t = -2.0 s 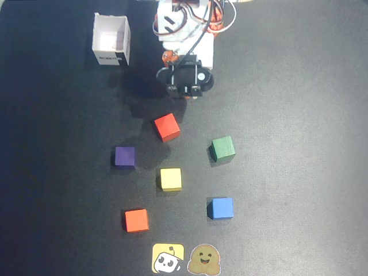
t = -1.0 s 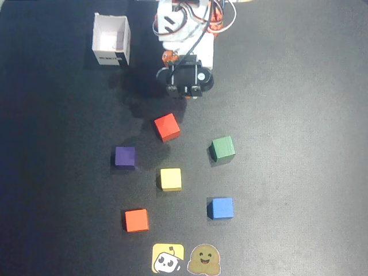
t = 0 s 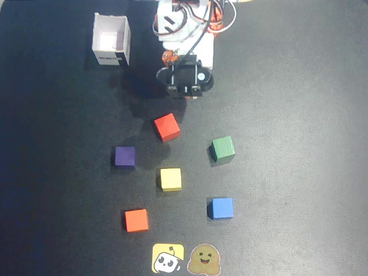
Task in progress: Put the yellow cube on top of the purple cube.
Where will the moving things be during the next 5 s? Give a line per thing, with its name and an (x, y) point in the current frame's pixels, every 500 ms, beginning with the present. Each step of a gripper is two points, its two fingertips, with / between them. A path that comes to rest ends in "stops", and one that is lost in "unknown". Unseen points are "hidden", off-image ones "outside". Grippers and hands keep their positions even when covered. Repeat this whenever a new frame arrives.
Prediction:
gripper: (191, 96)/(190, 96) (191, 96)/(190, 96) (191, 96)/(190, 96) (191, 96)/(190, 96) (191, 96)/(190, 96) (191, 96)/(190, 96) (191, 96)/(190, 96) (191, 96)/(190, 96) (190, 107)/(188, 107) (172, 142)/(170, 142) (168, 166)/(165, 165)

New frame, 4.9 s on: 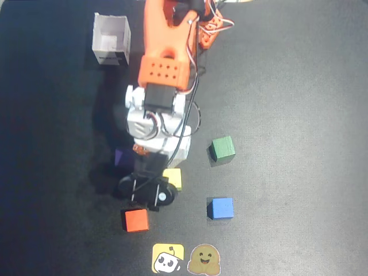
yellow cube: (171, 179) (171, 179) (171, 179) (171, 179) (171, 179) (175, 180) (175, 179) (159, 169) (140, 158) (124, 149) (125, 150)
gripper: (169, 164)/(166, 163) (178, 168)/(167, 165) (180, 172)/(164, 167) (185, 179)/(164, 175) (187, 177)/(166, 175) (187, 174)/(171, 172) (186, 174)/(175, 172) (172, 157)/(161, 154) (144, 145)/(134, 140) (139, 145)/(128, 140) (137, 147)/(126, 144)

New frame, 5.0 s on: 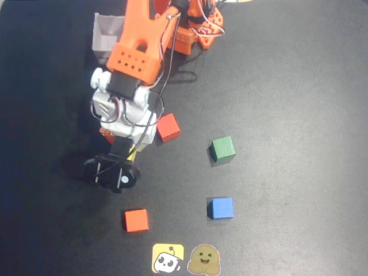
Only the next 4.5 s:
gripper: (137, 147)/(126, 144) (137, 148)/(126, 144) (136, 148)/(125, 144) (136, 148)/(122, 143) (136, 148)/(116, 141) (136, 152)/(116, 144) (149, 133)/(143, 131) (178, 116)/(178, 116) (188, 102)/(187, 102) (188, 96)/(187, 96)

